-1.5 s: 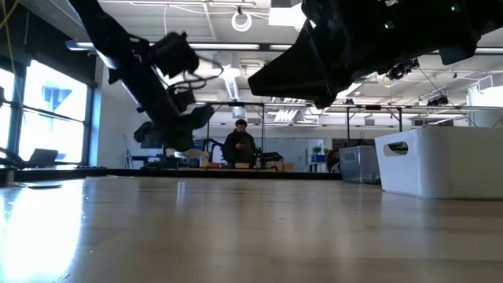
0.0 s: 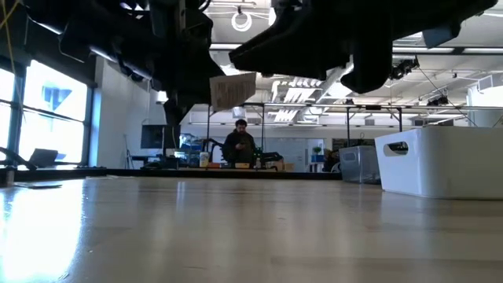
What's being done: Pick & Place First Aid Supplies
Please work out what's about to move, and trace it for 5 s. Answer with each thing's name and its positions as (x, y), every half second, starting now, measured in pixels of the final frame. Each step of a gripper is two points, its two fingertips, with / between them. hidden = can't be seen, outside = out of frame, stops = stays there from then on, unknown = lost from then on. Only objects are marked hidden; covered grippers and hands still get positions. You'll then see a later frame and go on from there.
white printed wipe packet: (233, 90) (234, 86) (235, 83) (302, 60) (366, 96) (372, 138) hidden hidden hidden hidden hidden
robot's left gripper: (244, 100)/(244, 100) (248, 91)/(248, 91) (247, 85)/(248, 83) (226, 93)/(229, 79) (208, 122)/(212, 111) (208, 124)/(212, 115) (210, 122)/(214, 113) (208, 124)/(212, 114) (208, 120)/(212, 111) (153, 99)/(158, 93) (104, 138)/(116, 138)
robot's right gripper: (234, 62)/(230, 57) (233, 85)/(232, 83) (232, 79)/(231, 79) (294, 57)/(294, 57) (360, 93)/(360, 93) (367, 139)/(367, 139) (375, 157)/(376, 157) (368, 162)/(372, 161) (347, 151)/(355, 150) (325, 96)/(329, 99) (313, 24)/(310, 33)

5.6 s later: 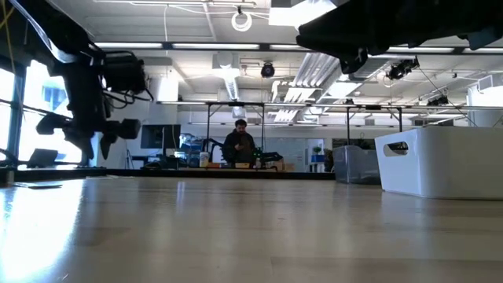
white printed wipe packet: (101, 177) (101, 177) (101, 177) (111, 177) (176, 160) (247, 132) (290, 113) (292, 106) (297, 101) (302, 96) (303, 95)
robot's left gripper: (96, 152)/(108, 153) (84, 165)/(96, 167) (83, 173)/(95, 175) (108, 174)/(108, 174) (173, 153)/(173, 153) (227, 109)/(227, 109) (292, 96)/(292, 96) (291, 74)/(291, 74) (297, 70)/(297, 70) stops
robot's right gripper: (299, 30)/(296, 38) (300, 36)/(297, 44) (303, 47)/(300, 55) (304, 51)/(301, 59) (306, 62)/(304, 68) (303, 92)/(305, 98) (296, 110)/(302, 119) (309, 97)/(307, 100) (310, 96)/(308, 97) (311, 96)/(308, 98) (312, 92)/(311, 93)

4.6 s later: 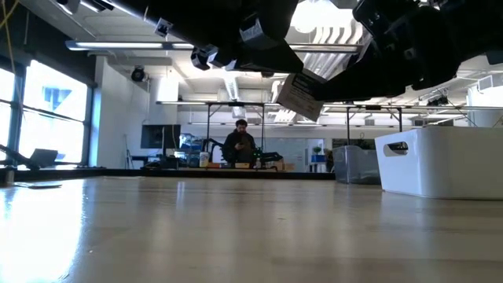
white printed wipe packet: (303, 95) (303, 94) (314, 86) (361, 97) (362, 141) hidden hidden hidden hidden hidden hidden
robot's left gripper: (297, 68)/(297, 68) (296, 68)/(297, 68) (246, 48)/(257, 48) (211, 56)/(220, 54) (211, 58)/(220, 55) (211, 57)/(221, 54) (199, 62)/(206, 60) (12, 100)/outside outside outside outside
robot's right gripper: (313, 96)/(309, 98) (311, 92)/(311, 92) (311, 89)/(311, 89) (361, 93)/(361, 93) (361, 139)/(361, 139) (358, 167)/(359, 167) (354, 146)/(363, 149) (345, 72)/(347, 84) (346, 45)/(345, 59) (343, 40)/(342, 55) (343, 40)/(342, 55)

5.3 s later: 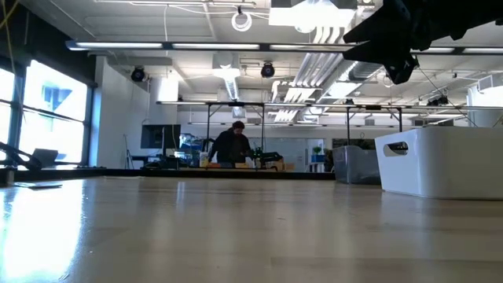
blue and white packet: hidden hidden (113, 115) (150, 108) (189, 100) (201, 96) (219, 91) (224, 92) (307, 71) (348, 118) hidden
robot's left gripper: outside outside outside (169, 116)/(169, 116) (194, 110)/(194, 110) (201, 105)/(201, 105) (214, 96)/(214, 96) (213, 97)/(213, 97) (174, 90)/(174, 87) (167, 85)/(166, 82) (170, 83)/(170, 81)
robot's right gripper: (343, 40)/(342, 55) (343, 40)/(342, 55) (300, 40)/(298, 57) (209, 83)/(220, 96) (205, 75)/(216, 90) (202, 63)/(213, 80) (213, 88)/(219, 95) (213, 89)/(213, 89) (306, 67)/(306, 67) (375, 118)/(376, 118) (366, 146)/(367, 146)

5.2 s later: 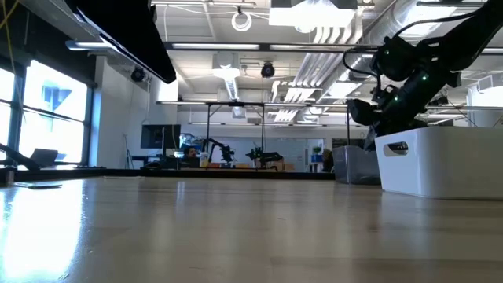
wrapped adhesive bandage: (123, 177) (123, 177) (123, 177) (123, 177) (123, 177) (123, 177) (124, 177) (150, 165) (200, 128) (213, 76) (230, 62)
robot's left gripper: (174, 81)/(173, 78) (173, 82)/(172, 80) (144, 101)/(146, 103) (132, 133)/(137, 136) (134, 164)/(140, 166) (141, 169)/(147, 170) (138, 178)/(141, 179) (151, 173)/(152, 173) (218, 110)/(218, 110) (207, 28)/(207, 28) (198, 21)/(198, 21)
robot's right gripper: (364, 149)/(366, 149) (360, 144)/(367, 145) (335, 95)/(339, 99) (326, 30)/(326, 39) (322, 48)/(323, 56) (322, 51)/(322, 59) (322, 51)/(323, 59) (324, 55)/(324, 63) (324, 62)/(324, 67) (254, 40)/(255, 45) (197, 49)/(201, 53)

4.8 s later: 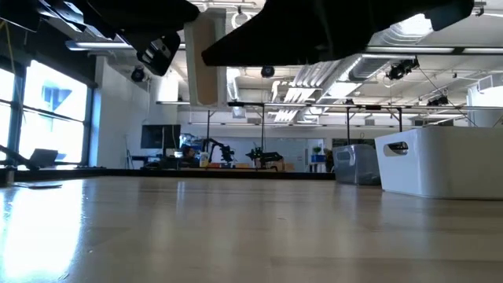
wrapped adhesive bandage: (207, 61) (265, 64) (324, 68) (382, 72) hidden hidden hidden hidden hidden hidden hidden
robot's left gripper: (198, 20)/(198, 20) (198, 27)/(198, 26) (201, 35)/(189, 11) (194, 36)/outside (194, 35)/outside (194, 35)/outside (196, 27)/outside (194, 29)/outside (129, 92)/(118, 74) (67, 154)/(74, 155) (42, 176)/(53, 180)
robot's right gripper: (206, 55)/(210, 57) (199, 53)/(199, 53) (221, 50)/(221, 50) (368, 62)/(368, 62) (431, 144)/(431, 144) (417, 131)/(419, 127) (364, 142)/(375, 144) (363, 160)/(374, 161) (351, 123)/(360, 127) outside/(307, 13) (270, 11)/(272, 29)

